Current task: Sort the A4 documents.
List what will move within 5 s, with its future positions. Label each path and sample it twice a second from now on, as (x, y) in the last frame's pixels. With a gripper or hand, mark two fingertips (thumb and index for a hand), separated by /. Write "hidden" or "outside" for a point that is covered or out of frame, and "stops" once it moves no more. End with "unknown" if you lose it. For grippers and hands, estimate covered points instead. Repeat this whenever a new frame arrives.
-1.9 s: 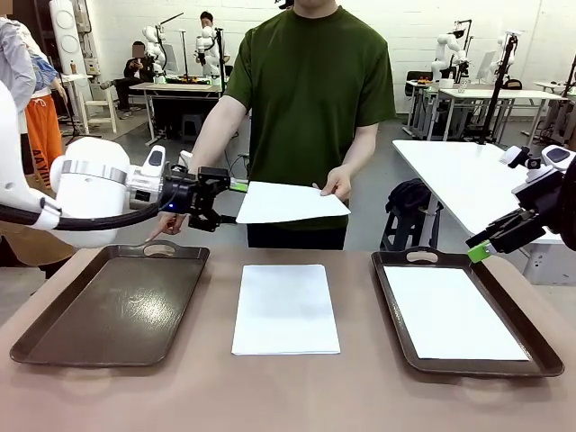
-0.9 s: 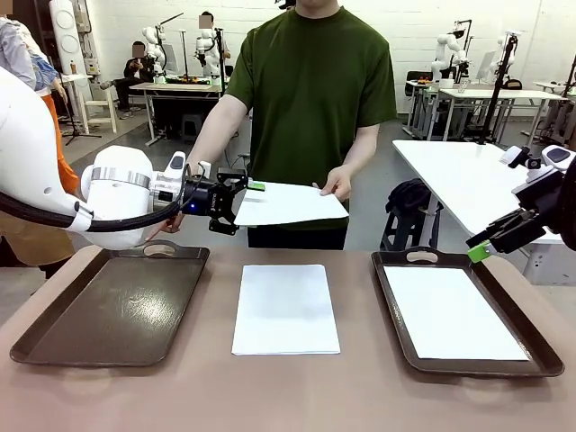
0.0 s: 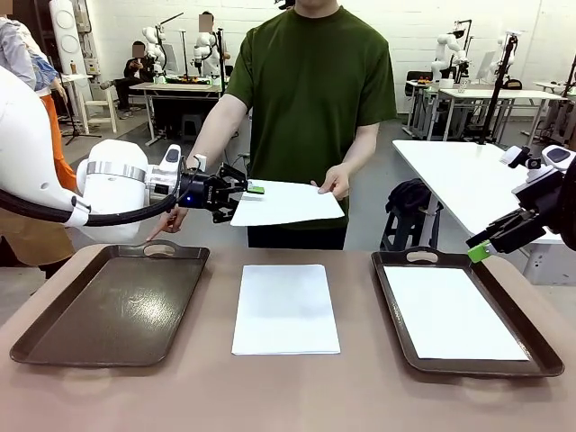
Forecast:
white A4 sheet: (286, 203) (286, 202) (283, 212) (272, 217) (271, 217) (270, 217) (251, 229) (206, 256) (166, 281) (145, 296) (130, 292)
hand on the right: (320, 192)/(311, 183) (319, 191)/(311, 182) (320, 197)/(315, 192) (326, 229)/(332, 234) (338, 239)/(342, 243) (344, 244)/(348, 248) stops
robot's left gripper: (264, 196)/(262, 204) (263, 199)/(263, 200) (262, 198)/(262, 199) (262, 198)/(262, 199) (262, 198)/(262, 199) (262, 198)/(262, 199) (228, 203)/(227, 203) (179, 219)/(179, 219) (164, 251)/(163, 251) (130, 273)/(130, 273) (113, 268)/(113, 268)

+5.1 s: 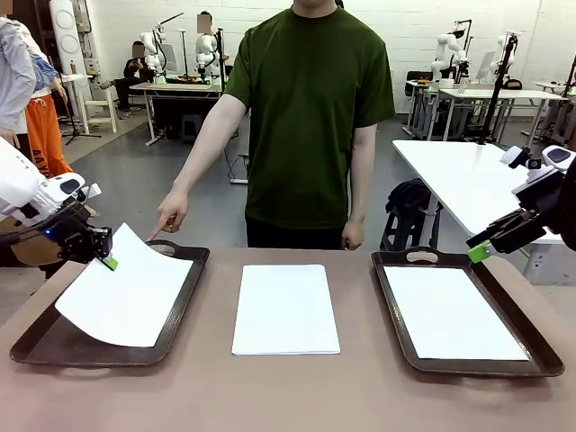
white A4 sheet: (127, 292) (130, 296) (128, 299) (131, 303) stops
hand on the left: (175, 228)/(148, 240) (175, 228)/(148, 240) (174, 228)/(148, 240) (172, 227)/(148, 240) (233, 231)/(224, 237) (244, 235)/(238, 238) (248, 237)/(241, 239) (248, 236)/(242, 239) (251, 247)/(240, 250) (254, 258)/(238, 261) (257, 267)/(238, 270)
hand on the right: (343, 246)/(347, 249) (345, 246)/(349, 249) (344, 246)/(348, 249) (342, 246)/(347, 249) (344, 246)/(348, 249) (339, 246)/(344, 249) (340, 246)/(345, 249) (339, 246)/(344, 249) (332, 241)/(336, 246) (325, 237)/(328, 242) (319, 233)/(322, 240)
robot's left gripper: (113, 268)/(113, 268) (120, 271)/(111, 274) (123, 272)/(98, 279) (120, 263)/(87, 270) (121, 262)/(87, 269) (121, 262)/(87, 269) (121, 262)/(87, 269) (155, 205)/(129, 200) (150, 177)/(135, 171) (140, 210)/(118, 200) (138, 205)/(112, 200)

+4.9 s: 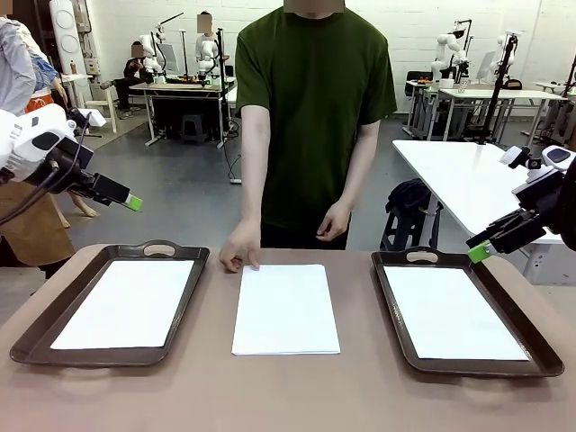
white A4 sheet: (285, 308) (285, 308) (284, 308) (279, 289) (292, 228) (309, 192) (313, 187) (304, 194) (297, 199) (291, 209) (286, 211)
hand on the left: (256, 266)/(237, 270) (259, 269)/(241, 272) (254, 264)/(243, 267) (250, 245)/(242, 248) (264, 205)/(262, 215) (275, 183)/(280, 197) (255, 188)/(264, 203) (187, 226)/(158, 237) (181, 229)/(152, 239) stops
hand on the right: (319, 233)/(321, 239) (323, 235)/(326, 240) (325, 235)/(328, 241) (331, 226)/(326, 237) (334, 202)/(321, 216) (340, 185)/(321, 201) (344, 179)/(323, 197) (330, 196)/(319, 203) (321, 198)/(326, 205) (317, 202)/(323, 207) (313, 202)/(321, 206)
robot's left gripper: (138, 207)/(113, 201) (144, 205)/(121, 200) (156, 203)/(137, 198) (154, 203)/(135, 198) (154, 203)/(135, 198) (154, 203)/(135, 198) (154, 203)/(135, 198) (154, 203)/(135, 198) (154, 203)/(135, 198) (155, 203)/(136, 198) (208, 202)/(189, 218)

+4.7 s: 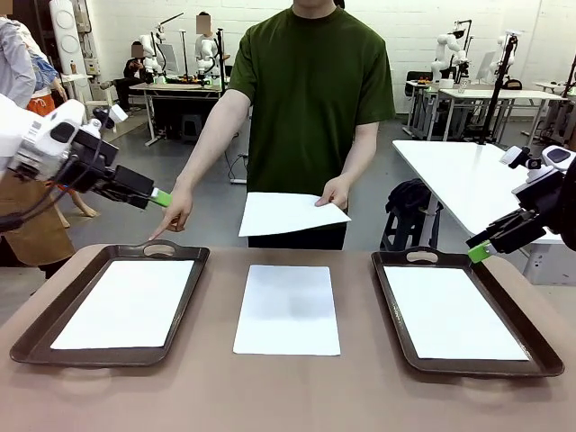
white A4 sheet: (289, 213) (284, 209) (280, 205) (278, 204) (277, 203) (277, 203) (276, 205) (272, 214) (258, 218) (258, 223) (223, 246)
hand on the right: (316, 204)/(322, 208) (312, 201)/(320, 205) (308, 199)/(318, 202) (306, 198)/(317, 201) (305, 197)/(316, 201) (304, 196)/(315, 200) (304, 197)/(316, 201) (311, 207)/(320, 212) (328, 240)/(333, 244) (345, 245)/(349, 248) (344, 245)/(348, 248)
robot's left gripper: (172, 202)/(153, 206) (223, 207)/(203, 228) (240, 200)/(224, 227) (253, 194)/(242, 225) (259, 196)/(255, 214) (258, 206)/(258, 207) (258, 206)/(258, 207) (257, 206)/(257, 206) (258, 207)/(257, 208) (257, 208)/(257, 208) (212, 231)/(212, 231)

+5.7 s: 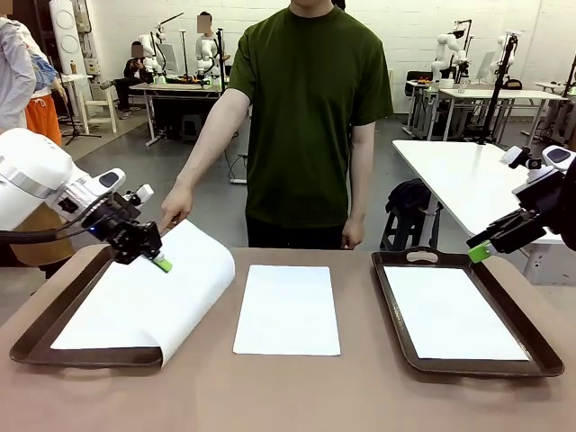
white A4 sheet: (176, 279) (145, 296) (134, 300) (134, 297) (134, 301) stops
hand on the left: (179, 224)/(153, 238) (179, 225)/(152, 239) (179, 226)/(151, 239) (179, 226)/(151, 239) (178, 225)/(151, 239) (178, 225)/(151, 239) (176, 225)/(152, 239) (205, 223)/(192, 233) (249, 246)/(236, 254) (264, 268)/(244, 272) (269, 271)/(246, 274)
robot's left gripper: (167, 271)/(167, 272) (130, 279)/(130, 279) (118, 286)/(118, 286) (120, 284)/(117, 285) (124, 289)/(104, 294) (118, 285)/(85, 289) (122, 281)/(85, 287) (120, 282)/(83, 287) (120, 282)/(83, 287) (191, 233)/(161, 228) (215, 185)/(197, 178)

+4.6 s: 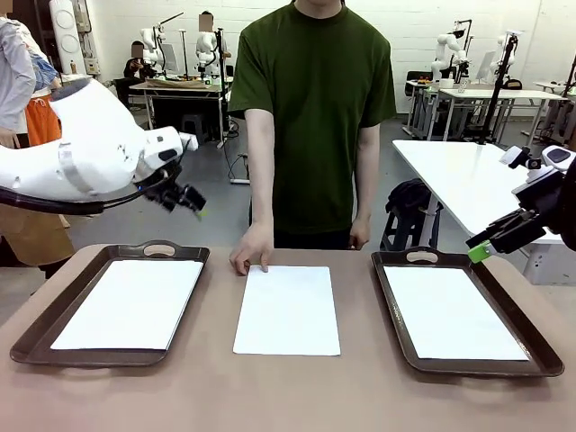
white A4 sheet: (288, 310) (288, 310) (288, 310) (288, 310) (284, 308) (298, 239) (312, 181) (324, 168) (317, 164) (310, 160) (304, 156)
hand on the left: (265, 270)/(246, 274) (270, 271)/(247, 274) (271, 271)/(248, 272) (271, 271)/(249, 268) (259, 264)/(247, 266) (270, 214)/(272, 225) (279, 173)/(294, 191) (279, 165)/(304, 183) (273, 164)/(295, 183) (269, 165)/(287, 182) (265, 167)/(279, 181)
hand on the right: (350, 246)/(355, 249) (348, 247)/(353, 250) (347, 247)/(352, 250) (347, 246)/(351, 249) (329, 234)/(323, 239) (338, 206)/(327, 217) (349, 181)/(332, 197) (365, 174)/(337, 188) (359, 171)/(330, 186) (351, 171)/(327, 184) (343, 171)/(325, 182)
robot's left gripper: (202, 217)/(174, 210) (206, 188)/(192, 180) (159, 205)/(151, 189) (176, 210)/(163, 194) stops

